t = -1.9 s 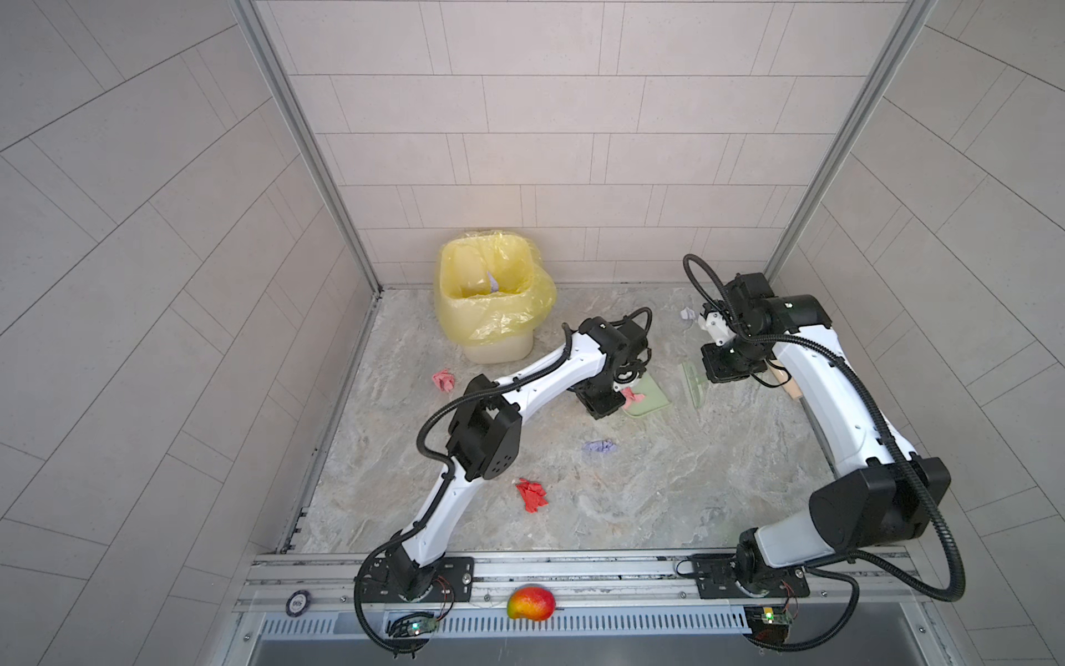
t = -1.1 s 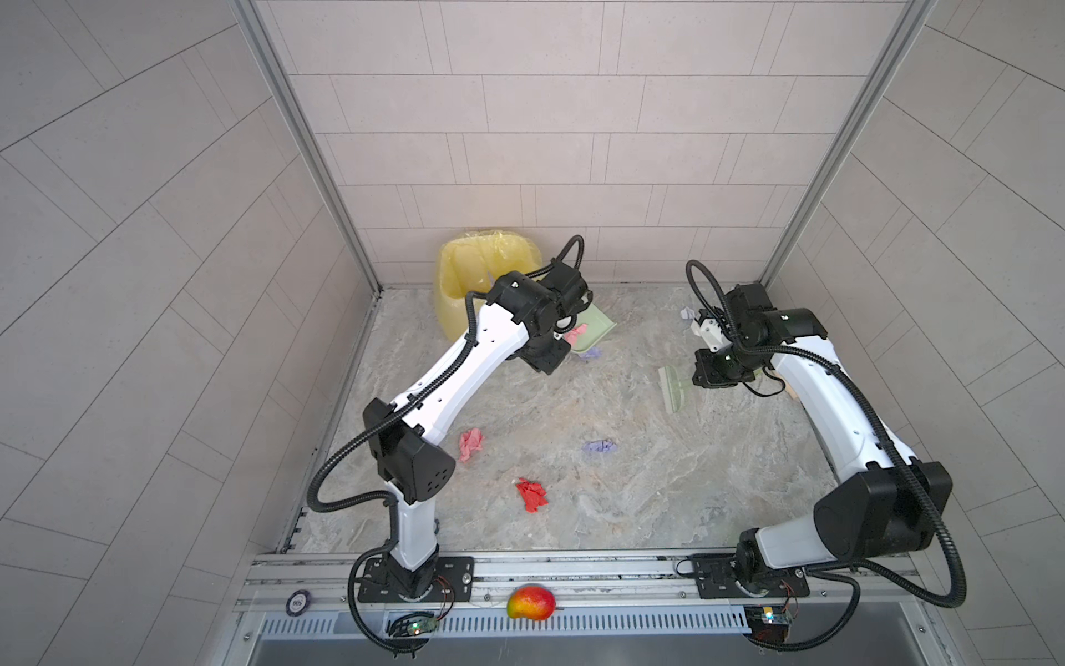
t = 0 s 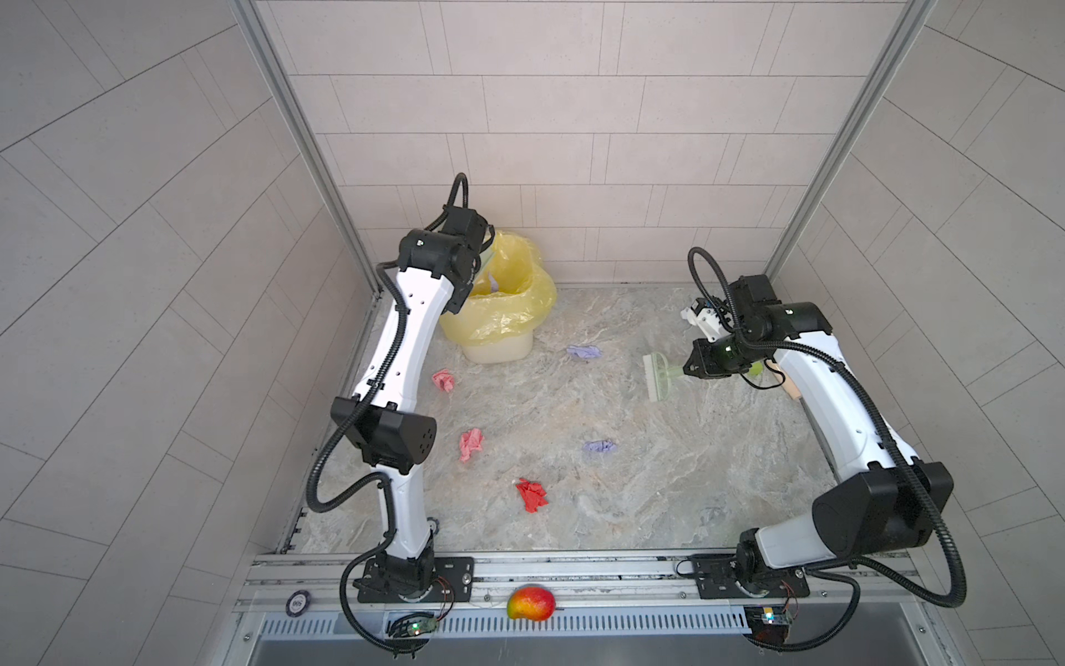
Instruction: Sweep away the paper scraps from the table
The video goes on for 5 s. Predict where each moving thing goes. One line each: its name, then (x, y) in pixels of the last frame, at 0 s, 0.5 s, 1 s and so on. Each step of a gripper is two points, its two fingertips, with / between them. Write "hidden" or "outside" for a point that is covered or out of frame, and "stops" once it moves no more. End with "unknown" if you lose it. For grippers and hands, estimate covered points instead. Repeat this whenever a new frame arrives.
green dustpan: (473, 256) (471, 254) (469, 249) (478, 241) (503, 226) (570, 298) (586, 346) (587, 355) (589, 358) (593, 376) (604, 403)
green hand brush: (666, 375) (663, 377) (660, 379) (668, 374) (691, 359) (700, 308) (694, 288) (684, 293) (671, 322) (662, 358) (668, 353)
white paper scrap: (687, 313) (687, 313) (687, 313) (687, 313) (687, 313) (687, 313) (687, 313) (687, 313) hidden (643, 378) (641, 390)
left gripper: (461, 271)/(468, 276) (467, 267)/(473, 272) (467, 264)/(473, 269) (475, 259)/(481, 264) (497, 249)/(503, 253) (550, 313)/(557, 319) (561, 360)/(567, 366) (562, 366)/(569, 373) (564, 369)/(571, 376) (568, 385)/(574, 392) (579, 406)/(584, 414)
right gripper: (684, 366)/(686, 373) (683, 369)/(684, 376) (680, 371)/(682, 377) (685, 366)/(687, 373) (699, 354)/(702, 362) (701, 315)/(706, 321) (692, 295)/(697, 300) (682, 300)/(687, 305) (670, 321)/(676, 325) (661, 350)/(667, 353) (666, 344)/(673, 349)

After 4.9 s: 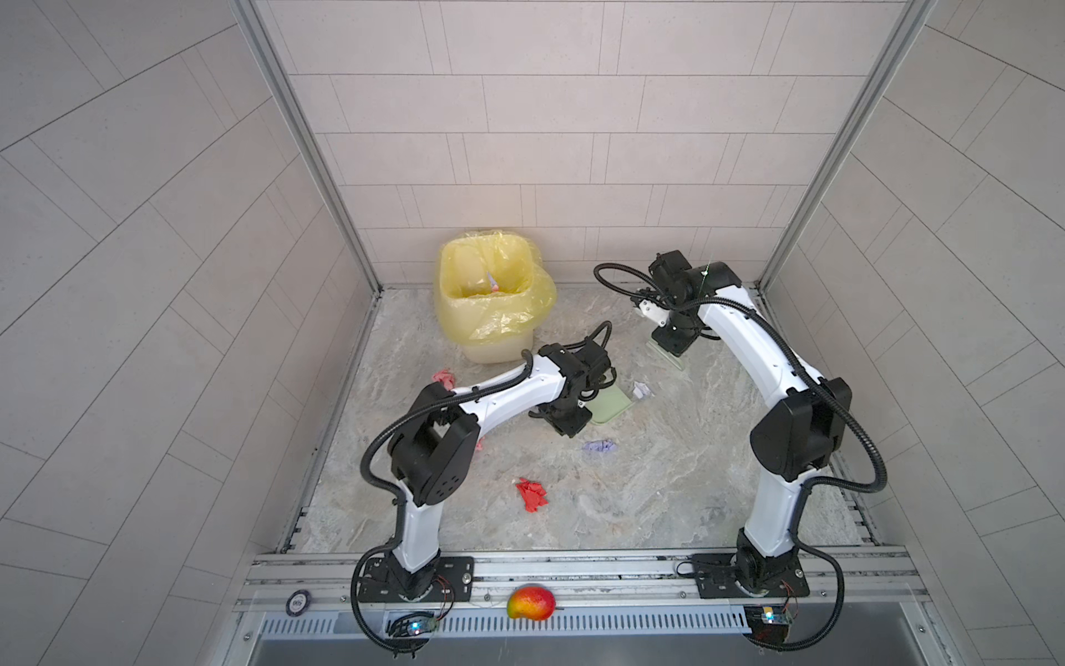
green dustpan: (602, 403) (612, 405) (614, 406) (616, 408) (617, 410) (617, 410) (616, 410) (616, 405) (607, 370) (561, 328) (497, 292)
green hand brush: (669, 351) (664, 358) (659, 363) (654, 367) (648, 373) (636, 382) (631, 395) (672, 361) (681, 375) (675, 375) (670, 374)
white paper scrap: (641, 390) (641, 390) (641, 390) (641, 390) (639, 391) (628, 397) (614, 408) (614, 403) (604, 370) (557, 329) (492, 298)
left gripper: (577, 406)/(582, 415) (587, 403)/(592, 411) (589, 404)/(594, 412) (591, 404)/(595, 412) (592, 405)/(596, 413) (592, 405)/(595, 413) (591, 405)/(594, 413) (591, 401)/(594, 410) (581, 371)/(586, 380) (537, 336)/(542, 344) (474, 306)/(480, 314)
right gripper: (667, 343)/(674, 348) (662, 346)/(669, 351) (658, 349)/(664, 354) (653, 352)/(659, 356) (647, 356)/(654, 359) (639, 363)/(645, 367) (639, 373)/(644, 378) (682, 350)/(686, 356) (691, 363)/(692, 370) (686, 363)/(688, 370) (682, 362)/(684, 369)

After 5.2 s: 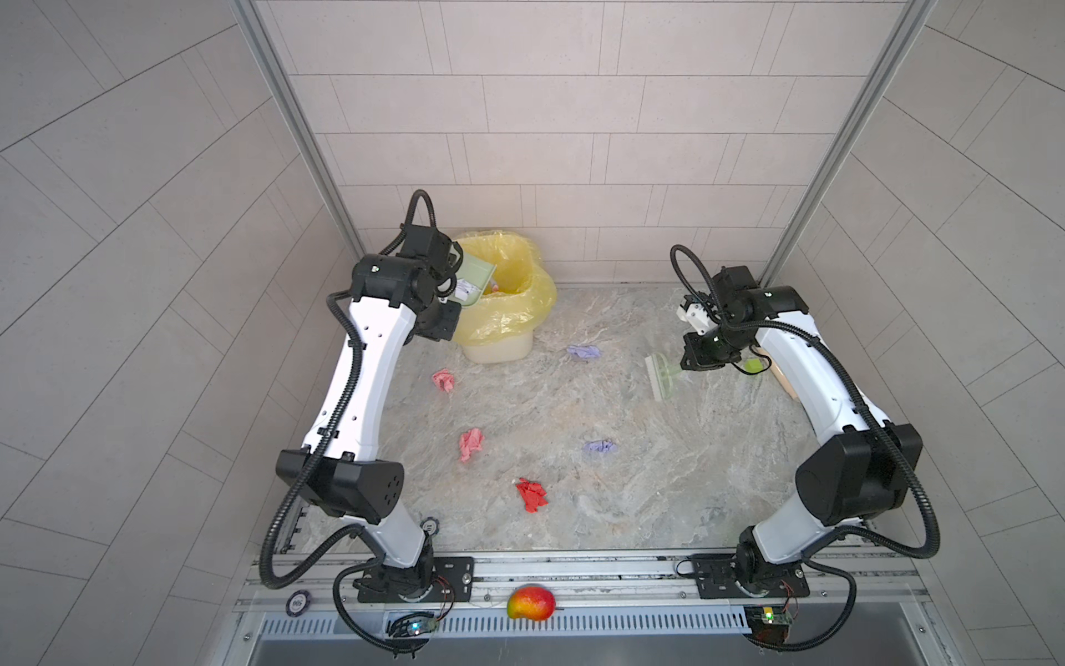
green dustpan: (466, 280) (453, 264) (460, 259) (463, 253) (463, 249) (490, 268) (548, 343) (567, 431) (573, 467) (575, 473) (577, 475)
green hand brush: (669, 373) (666, 375) (661, 376) (657, 377) (654, 378) (655, 381) (657, 383) (647, 392) (635, 400) (629, 404) (624, 407)
left gripper: (444, 296)/(451, 303) (437, 281)/(444, 287) (451, 273)/(457, 278) (459, 267)/(465, 272) (459, 265)/(465, 270) (481, 285)/(488, 290) (528, 356)/(535, 363) (544, 438)/(550, 446) (549, 470)/(555, 479) stops
right gripper: (681, 361)/(682, 368) (680, 363)/(681, 370) (676, 364)/(679, 371) (673, 365)/(675, 372) (670, 367)/(672, 373) (669, 369)/(673, 376) (671, 372)/(674, 379) (661, 381)/(664, 387) (648, 389)/(651, 395) (639, 392)/(643, 399) (634, 395)/(638, 401)

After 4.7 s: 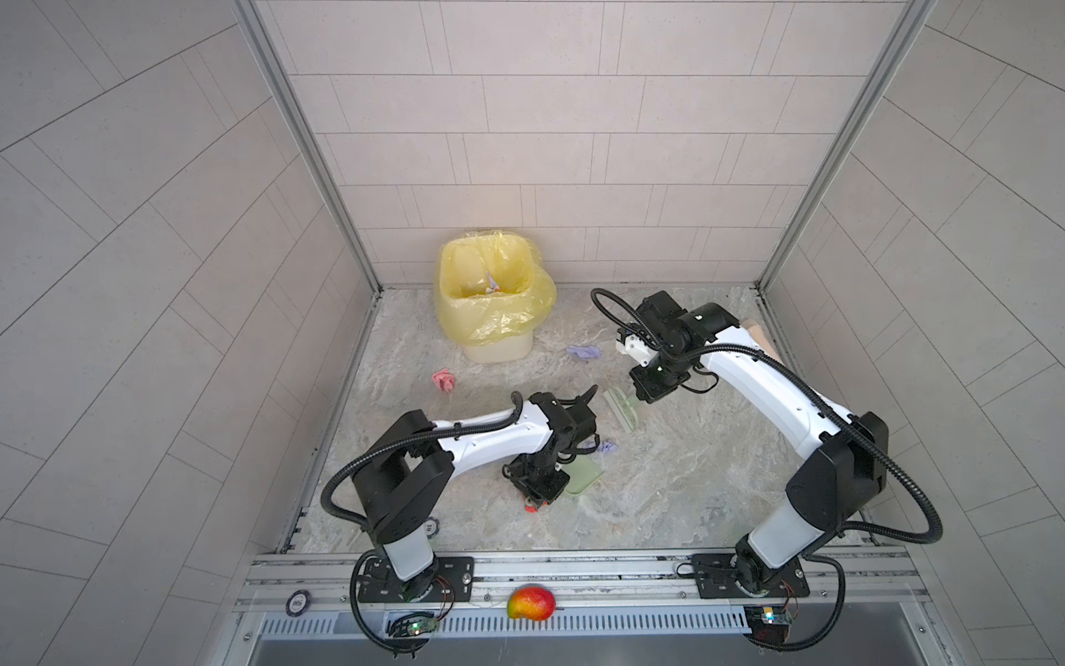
green dustpan: (576, 475) (577, 476) (577, 476) (577, 476) (577, 472) (579, 458) (576, 396) (556, 337) (503, 297) (470, 267) (457, 236)
green hand brush: (627, 405) (622, 409) (614, 421) (605, 436) (615, 426) (634, 410) (646, 403) stops
purple paper scrap: (599, 446) (599, 446) (599, 446) hidden hidden hidden hidden hidden (483, 298) hidden hidden
left gripper: (553, 475)/(557, 483) (554, 476)/(559, 484) (554, 476)/(559, 485) (554, 476)/(559, 484) (554, 473)/(559, 481) (555, 462)/(560, 471) (550, 409)/(556, 416) (531, 353)/(538, 360) (484, 315)/(490, 321) (457, 287)/(463, 292) (453, 259)/(459, 264)
right gripper: (637, 393)/(641, 400) (632, 397)/(637, 402) (621, 408)/(626, 413) (611, 419)/(616, 424) (624, 411)/(628, 417) (646, 398)/(650, 405) (660, 393)/(663, 400) stops

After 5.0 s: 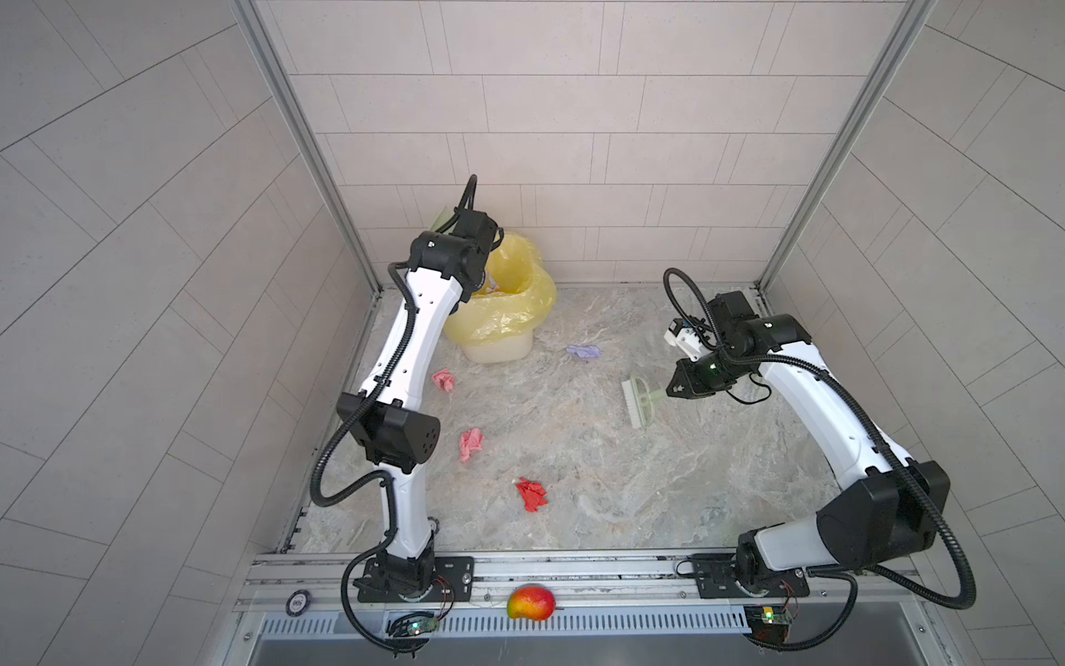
green dustpan: (456, 233) (470, 246) (478, 250) (485, 237) (499, 276) (518, 350) (531, 408) (527, 418) (547, 431) (578, 428) (584, 426)
green hand brush: (646, 401) (646, 401) (647, 400) (651, 394) (640, 380) (620, 360) (602, 347) (604, 360) (623, 376) (634, 362) (634, 372)
purple paper scrap: (582, 351) (582, 351) (582, 351) (582, 351) (582, 351) (582, 351) (582, 351) hidden (609, 396) stops
left gripper: (453, 256)/(459, 261) (467, 265)/(474, 270) (474, 267)/(481, 272) (481, 258)/(488, 263) (492, 298)/(499, 303) (504, 369)/(511, 374) (511, 425)/(519, 430) (508, 433)/(516, 438) (526, 440)/(533, 447) (556, 433)/(561, 441) (563, 430)/(568, 438)
right gripper: (666, 390)/(667, 396) (666, 390)/(667, 396) (666, 389)/(668, 395) (668, 385)/(671, 391) (654, 374)/(658, 380) (628, 360)/(633, 365) (604, 351)/(611, 354) (605, 363)/(611, 367) (624, 378)/(631, 381) (632, 357)/(639, 362) (627, 365)/(634, 370)

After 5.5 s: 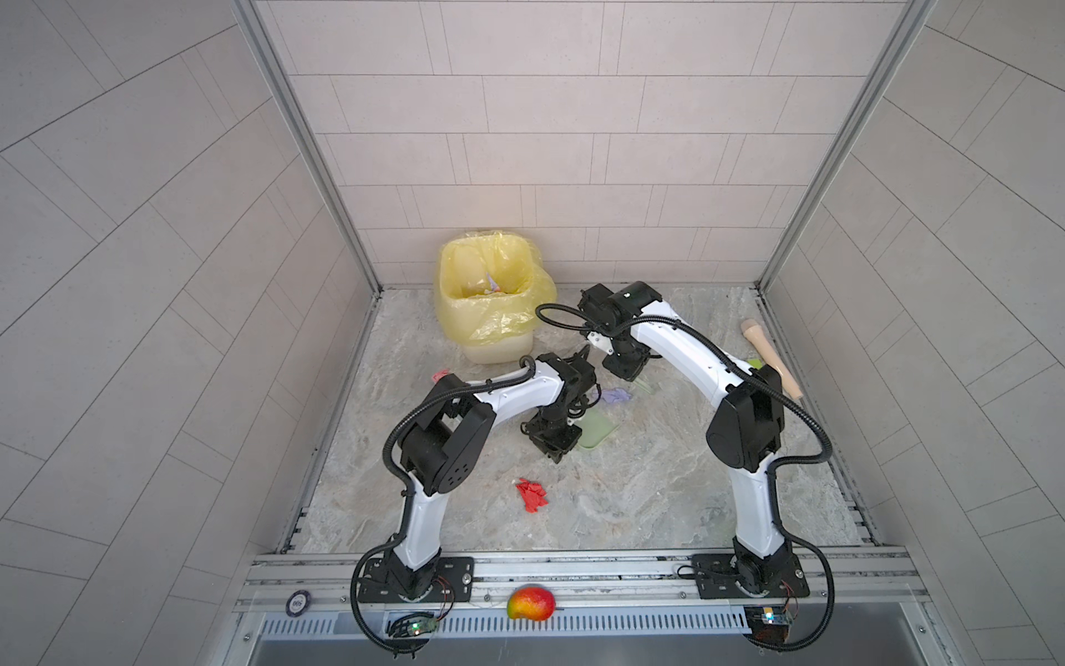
green dustpan: (586, 428) (584, 430) (586, 431) (586, 428) (579, 425) (579, 425) (579, 425) (582, 415) (580, 374) (537, 326) (473, 298)
green hand brush: (629, 376) (619, 385) (612, 395) (622, 381) (604, 376) (599, 391) (599, 401) (634, 368) (647, 379) stops
purple paper scrap: (611, 395) (607, 398) (599, 406) (597, 405) (596, 403) (587, 411) (581, 423) (584, 410) (581, 374) (538, 326) (474, 303)
left gripper: (564, 430)/(569, 438) (562, 431)/(567, 440) (564, 433)/(569, 441) (564, 431)/(569, 440) (557, 428)/(562, 436) (557, 428)/(562, 436) (557, 428)/(562, 436) (557, 420)/(562, 428) (553, 385)/(560, 393) (513, 342)/(519, 349) (453, 316)/(459, 323)
right gripper: (622, 368)/(629, 373) (612, 373)/(619, 376) (607, 381)/(614, 385) (617, 371)/(624, 375) (602, 366)/(609, 371) (601, 376)/(607, 381) (602, 383)/(609, 388) (646, 361)/(649, 368) (660, 372)/(661, 379) stops

